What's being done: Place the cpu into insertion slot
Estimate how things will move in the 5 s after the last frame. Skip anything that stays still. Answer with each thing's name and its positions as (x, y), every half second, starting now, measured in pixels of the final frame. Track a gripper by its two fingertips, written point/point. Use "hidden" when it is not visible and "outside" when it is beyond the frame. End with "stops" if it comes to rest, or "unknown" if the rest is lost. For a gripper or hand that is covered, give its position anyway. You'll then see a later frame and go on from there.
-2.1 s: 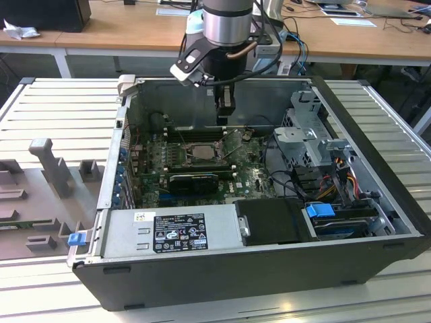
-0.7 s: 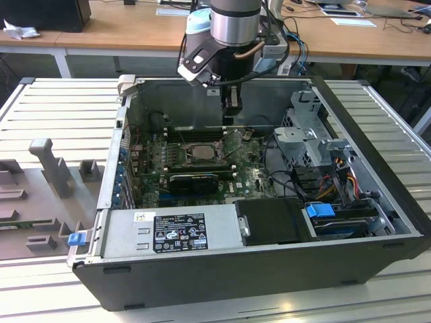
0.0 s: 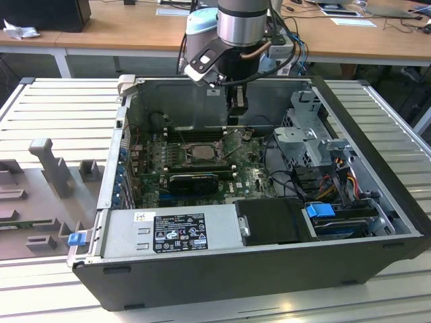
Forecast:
gripper: (231, 124)/(231, 124) (234, 124)/(234, 124) (235, 124)/(235, 124) (237, 124)/(237, 124) (238, 124)/(238, 124) (240, 124)/(240, 124) (241, 124)/(241, 124) stops

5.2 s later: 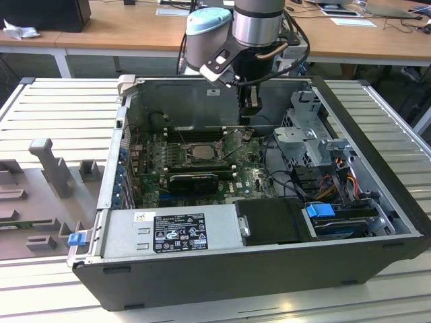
gripper: (244, 124)/(244, 124) (244, 127)/(244, 127) (243, 130)/(243, 130) (243, 133)/(243, 133) (249, 135)/(249, 135) (247, 139)/(247, 139) (245, 139)/(245, 139) (243, 139)/(243, 139) stops

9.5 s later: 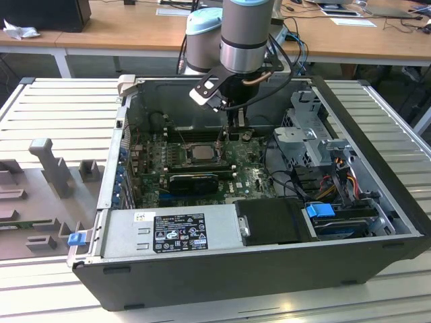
metal CPU socket load plate: (222, 141) (222, 141) (221, 141) (221, 141) (221, 141) (221, 141) (220, 141) (220, 141) (218, 142) (212, 147) (206, 151)
gripper: (233, 140)/(233, 140) (233, 140)/(233, 140) (232, 140)/(232, 140) (232, 140)/(232, 140) (231, 140)/(231, 140) (231, 140)/(231, 140) (230, 140)/(230, 140) (230, 140)/(230, 140) (229, 140)/(229, 140) (227, 140)/(227, 140) (224, 140)/(224, 140)

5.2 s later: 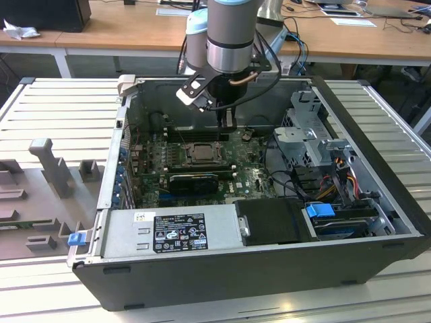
gripper: (223, 140)/(223, 140) (221, 141)/(221, 140) (217, 142)/(217, 142) (215, 143)/(215, 142) (212, 143)/(212, 142) (210, 143)/(210, 142) (209, 143)/(209, 143) (208, 143)/(208, 143) (206, 143)/(206, 143) (201, 143)/(201, 143) (199, 143)/(199, 143)

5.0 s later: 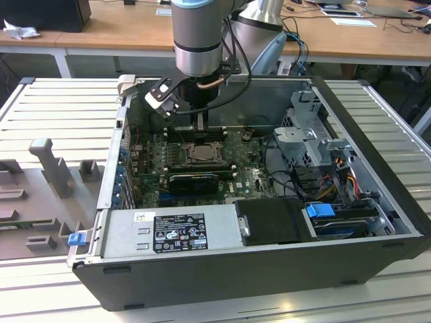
gripper: (199, 143)/(199, 143) (199, 143)/(199, 143) (198, 143)/(198, 143) (197, 143)/(197, 143) (196, 143)/(196, 143) (195, 143)/(195, 143) (194, 143)/(194, 143) (192, 143)/(192, 143) stops

